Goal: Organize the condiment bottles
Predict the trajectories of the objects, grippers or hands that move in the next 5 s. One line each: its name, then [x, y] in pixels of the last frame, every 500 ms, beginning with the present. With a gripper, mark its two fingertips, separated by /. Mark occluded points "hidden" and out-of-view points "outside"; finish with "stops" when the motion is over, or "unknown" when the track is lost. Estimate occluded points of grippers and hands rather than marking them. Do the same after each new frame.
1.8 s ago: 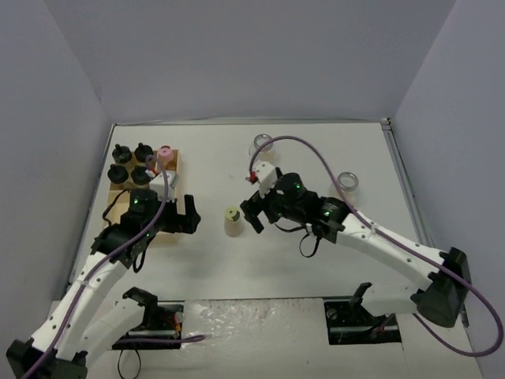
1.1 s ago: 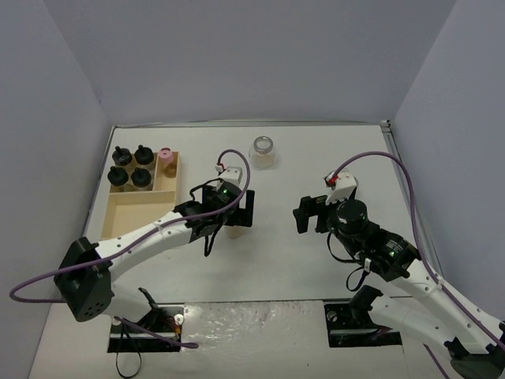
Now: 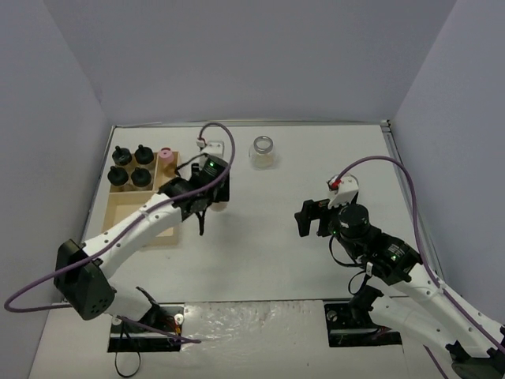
yellow-capped spice bottle: [216, 194] [172, 167] [166, 166] [165, 176] stops
glass jar with silver lid: [345, 189] [345, 189] [345, 189] [345, 189] hidden [345, 189] [343, 187] [328, 189] [246, 222] [229, 231] [229, 231]
robot's left gripper: [210, 189]/[222, 190] [160, 157]/[171, 155] [161, 160]/[172, 158] [163, 171]/[174, 169] [157, 177]/[182, 172] [148, 185]/[177, 181] [141, 222]/[170, 220] [141, 222]/[170, 219] [143, 222]/[172, 220] [149, 222]/[177, 220] [161, 213]/[187, 215]
robot's right gripper: [297, 215]/[325, 208] [297, 215]/[326, 208] [299, 216]/[327, 209] [299, 217]/[327, 211] [304, 211]/[333, 209] [340, 182]/[369, 189] [336, 179]/[362, 185] [329, 179]/[346, 181] [242, 217]/[255, 206] [221, 231]/[231, 216] [228, 228]/[245, 204]

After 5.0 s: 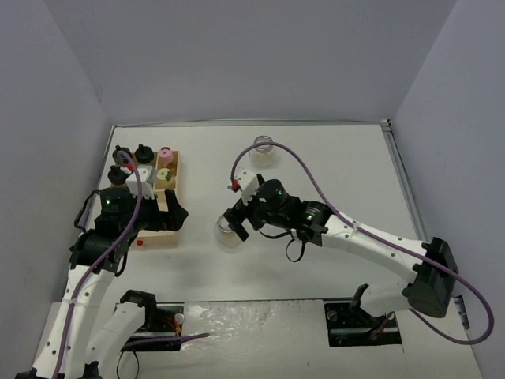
glass jar with silver lid: [229, 231] [229, 231] [229, 231] [229, 231] [227, 231] [175, 202] [126, 206] [127, 208] [129, 213] stops
robot's left gripper: [164, 212]/[190, 214] [210, 210]/[233, 224] [221, 218]/[241, 235] [222, 219]/[241, 236] [220, 221]/[237, 234] [148, 193]/[172, 196] [111, 206]/[135, 202] [113, 208]/[136, 207] [117, 210]/[139, 210] stops
robot's right gripper: [230, 225]/[249, 202] [292, 207]/[320, 198] [304, 214]/[332, 209] [303, 214]/[331, 210] [303, 215]/[332, 210] [300, 217]/[328, 211] [293, 219]/[320, 211] [293, 225]/[318, 214] [293, 229]/[317, 217] stops

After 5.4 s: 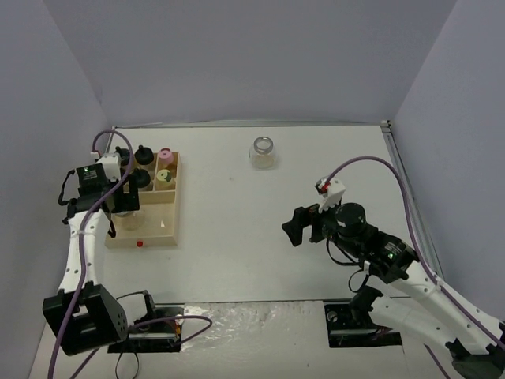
glass jar with silver lid: [263, 152] [263, 152] [263, 152] [263, 152] [264, 160] [243, 226] [248, 238] [249, 237] [249, 237] [249, 237] [243, 236]
robot's left gripper: [106, 204]/[135, 202] [128, 202]/[158, 201] [150, 217]/[177, 219] [148, 217]/[176, 218] [150, 217]/[177, 219] [157, 218]/[183, 221] [183, 226]/[207, 231] [207, 220]/[234, 228] [235, 223]/[261, 236] [240, 228]/[264, 244] [241, 233]/[259, 244]
robot's right gripper: [283, 225]/[308, 214] [262, 181]/[289, 173] [255, 151]/[279, 145] [252, 144]/[275, 139] [255, 153]/[271, 148] [236, 221]/[246, 207] [239, 244]/[252, 221] [272, 219]/[298, 204] [315, 214]/[344, 214] [321, 217]/[349, 218] [322, 218]/[350, 219]

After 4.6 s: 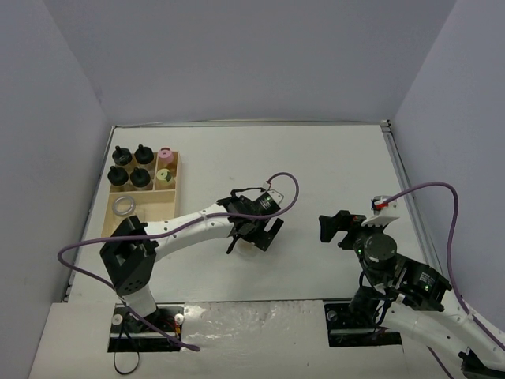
glass jar with silver lid: [249, 237] [241, 236] [184, 208] [155, 210] [159, 214] stops
robot's left gripper: [241, 230]/[264, 245] [235, 231]/[254, 243] [158, 202]/[182, 202] [143, 207]/[166, 206] [148, 212]/[170, 212] [150, 212]/[171, 213] [147, 207]/[172, 208] [142, 200]/[171, 200] [88, 215]/[126, 209] [80, 257]/[118, 248] [86, 268]/[123, 260]
robot's right gripper: [321, 217]/[350, 219] [322, 218]/[350, 220] [323, 218]/[351, 220] [323, 218]/[351, 220] [323, 218]/[351, 220] [322, 219]/[351, 220] [322, 219]/[351, 220] [320, 220]/[348, 220] [337, 206]/[367, 207] [344, 209]/[376, 209] [346, 211]/[377, 212]

